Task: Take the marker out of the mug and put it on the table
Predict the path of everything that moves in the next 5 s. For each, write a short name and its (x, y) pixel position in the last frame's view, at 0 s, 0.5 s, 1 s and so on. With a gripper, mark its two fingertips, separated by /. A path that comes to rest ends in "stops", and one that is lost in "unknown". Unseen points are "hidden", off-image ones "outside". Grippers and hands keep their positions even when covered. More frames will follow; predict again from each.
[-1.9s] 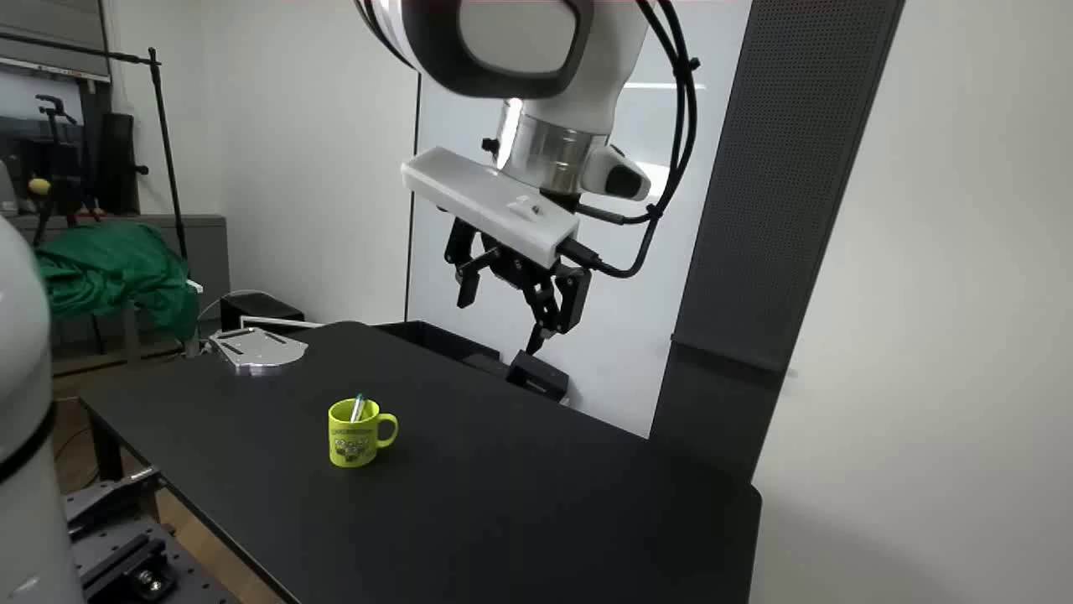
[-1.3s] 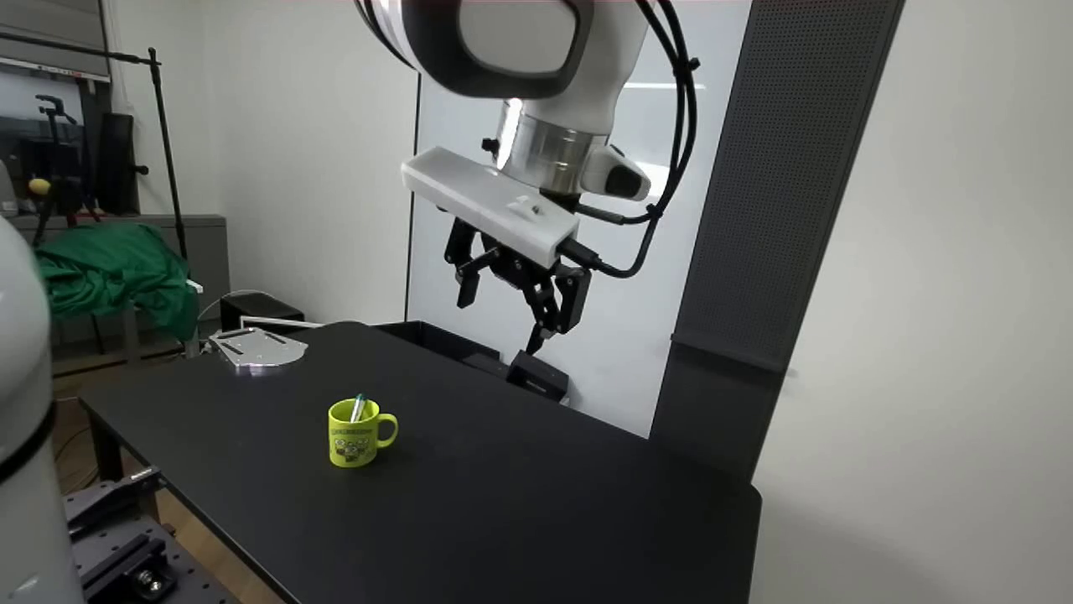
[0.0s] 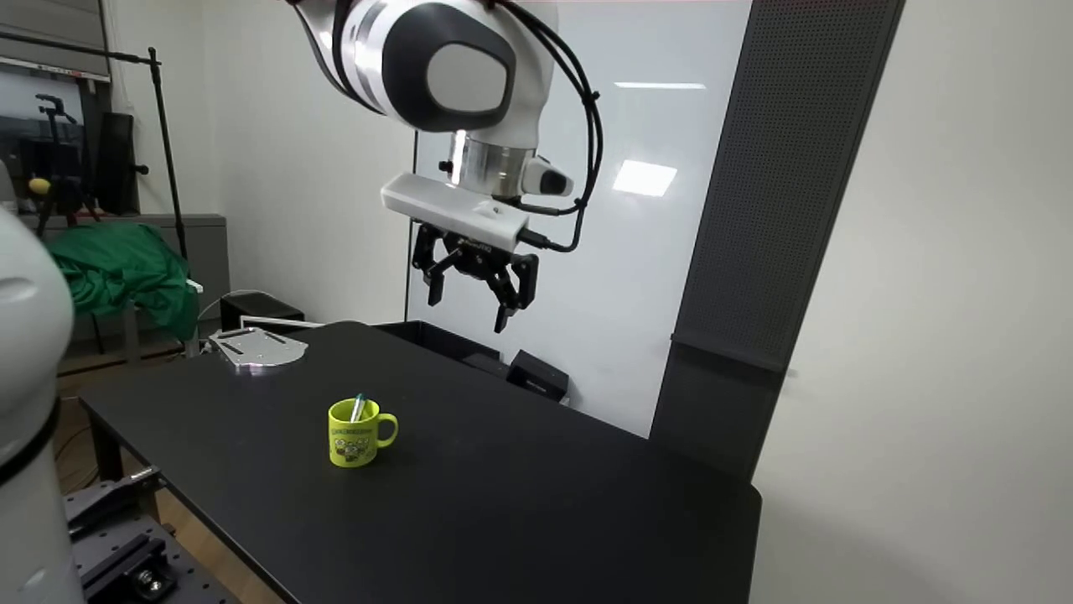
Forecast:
gripper: (500, 327)/(440, 304) (447, 313)/(387, 299) (383, 323)/(322, 312) (381, 326)/(320, 315) (396, 336)/(338, 325) (421, 363)/(369, 353) (394, 374)/(344, 364) (387, 380)/(338, 370) (397, 379)/(349, 369) (400, 377)/(355, 367) (383, 390)/(338, 379)

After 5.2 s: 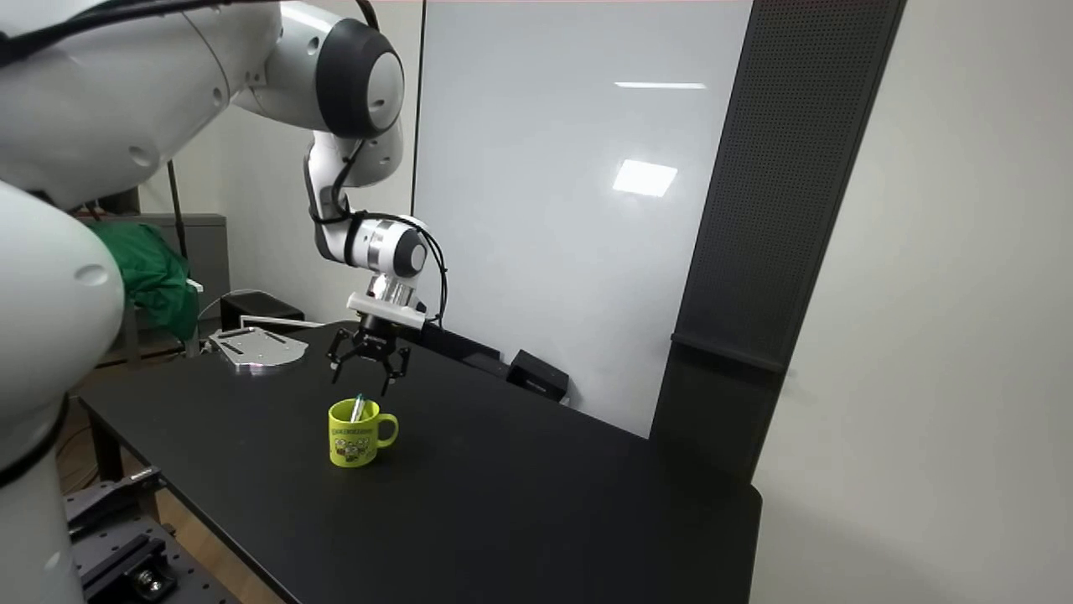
green-capped marker: (352, 426) (358, 423) (363, 420) (379, 399) (397, 376) (416, 357) (449, 394) (452, 453) (450, 481) (448, 507) (446, 508)
gripper: (381, 394)/(337, 384) (369, 400)/(347, 394) (373, 396)/(363, 393) (397, 373)/(388, 371) (407, 340)/(398, 338) (428, 333)/(419, 330) (463, 367)/(454, 363) (473, 421)/(464, 416) (467, 454)/(458, 449) (474, 464)/(458, 455) (513, 450)/(473, 438)

